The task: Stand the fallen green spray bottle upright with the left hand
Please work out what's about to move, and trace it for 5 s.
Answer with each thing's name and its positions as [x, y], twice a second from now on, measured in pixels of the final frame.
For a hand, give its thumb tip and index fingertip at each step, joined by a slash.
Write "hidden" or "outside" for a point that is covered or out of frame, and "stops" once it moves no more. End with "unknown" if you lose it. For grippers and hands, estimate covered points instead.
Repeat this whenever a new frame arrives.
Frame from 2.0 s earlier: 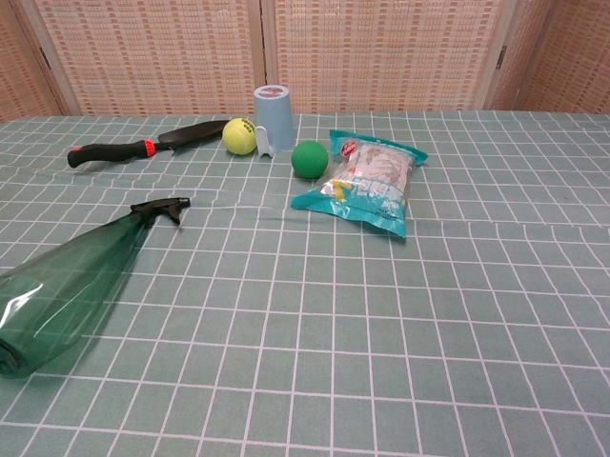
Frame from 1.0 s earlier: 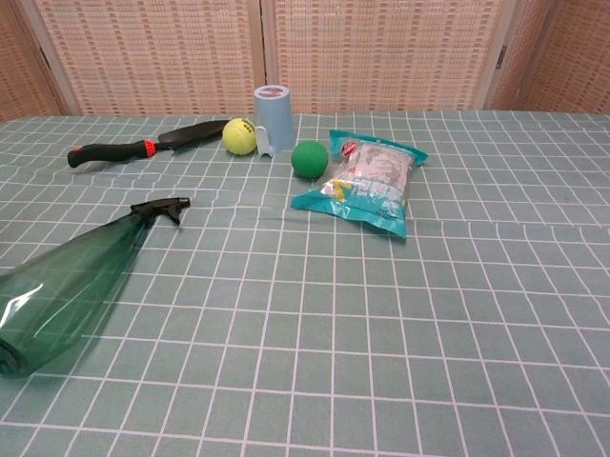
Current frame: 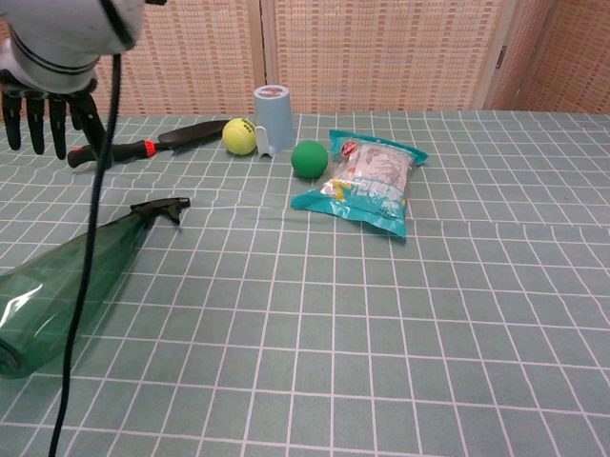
green spray bottle: [71, 284] [71, 284] [71, 284] [71, 284] [71, 284] [71, 284] [71, 284] [66, 285] [52, 281] [41, 246] [74, 159]
left robot hand: [106, 167]/[78, 129] [133, 188]/[93, 152] [144, 202]/[98, 169] [120, 227]/[81, 201] [127, 227]/[93, 211] [137, 234]/[105, 225] [137, 234]/[106, 225] [132, 248]/[96, 235] [120, 249]/[92, 236] [111, 213]/[85, 204] [147, 114]/[111, 114]

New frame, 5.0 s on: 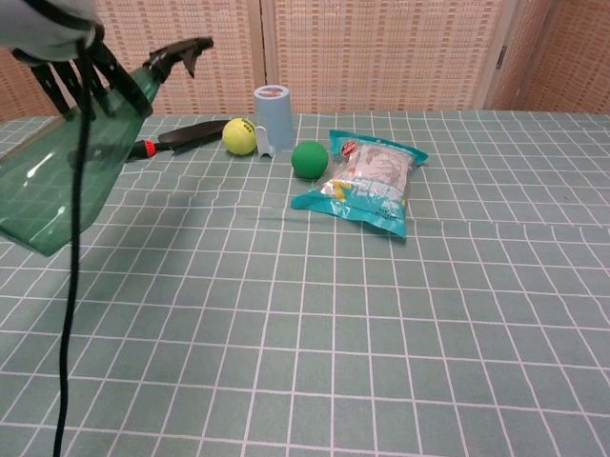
green spray bottle: [74, 159] [66, 74] [31, 92] [42, 127] [50, 138] [50, 150] [51, 158] [56, 171] [62, 186] stops
left robot hand: [147, 114]/[111, 114] [52, 12]/[69, 1] [6, 13]/[0, 8] [22, 58]/[1, 43] [31, 73]/[5, 60] [28, 89]/[2, 75] [32, 99]/[4, 84] [35, 114]/[7, 98] [48, 136]/[12, 118] [49, 142]/[9, 126] [43, 136]/[3, 127]

